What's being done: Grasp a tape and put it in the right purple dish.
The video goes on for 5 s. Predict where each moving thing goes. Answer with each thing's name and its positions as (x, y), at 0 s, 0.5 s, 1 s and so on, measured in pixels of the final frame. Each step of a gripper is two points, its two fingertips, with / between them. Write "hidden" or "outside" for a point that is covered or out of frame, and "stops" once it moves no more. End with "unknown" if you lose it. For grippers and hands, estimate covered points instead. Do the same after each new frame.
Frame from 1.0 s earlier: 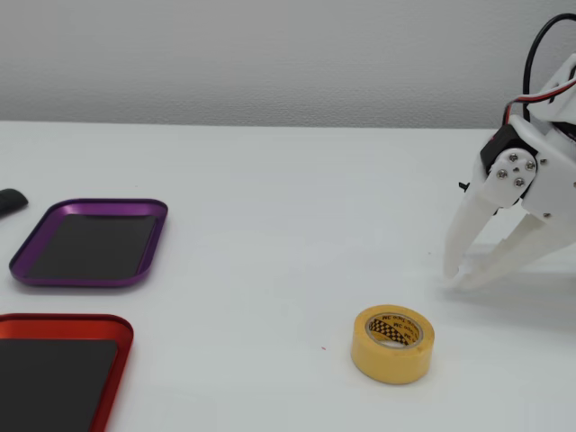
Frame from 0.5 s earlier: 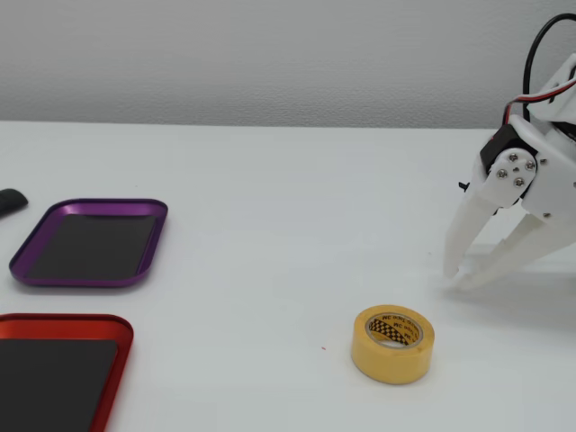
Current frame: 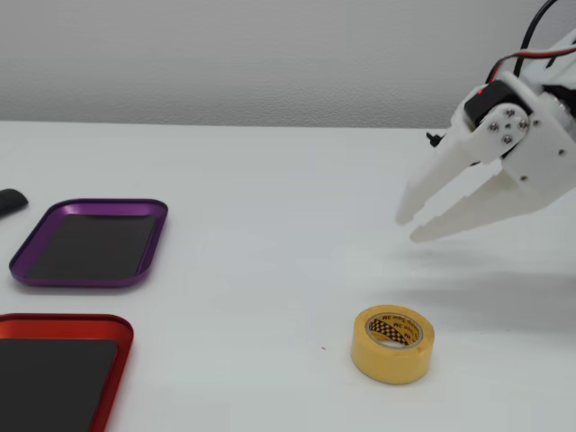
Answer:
yellow tape roll: (392, 344) (392, 344) (392, 344) (392, 344) (392, 344) (413, 329) (311, 50) (212, 129) (141, 191) (105, 248) (105, 248)
white robot gripper: (400, 222)/(413, 239) (434, 288)/(475, 291) (421, 308)/(466, 307) (407, 328)/(457, 323) (392, 346)/(443, 338) (428, 331)/(449, 326) (321, 63)/(325, 95) (226, 139)/(237, 160) (161, 186)/(181, 203) (145, 190)/(193, 205) (234, 14)/(298, 41)

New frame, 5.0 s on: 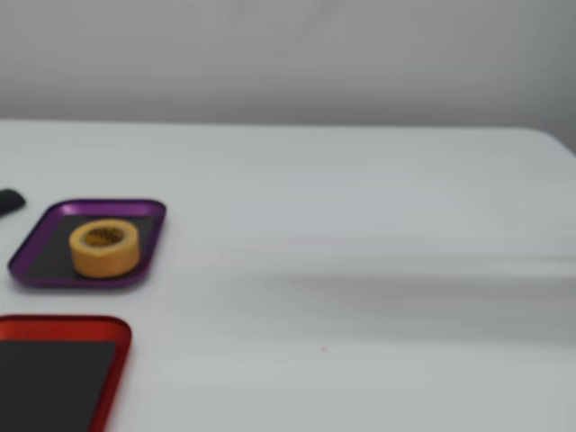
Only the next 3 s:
white robot gripper: (234, 14)/(298, 41) (417, 27)/(470, 77) (404, 209)/(448, 243) (432, 264)/(450, 281) (439, 268)/(452, 282) stops

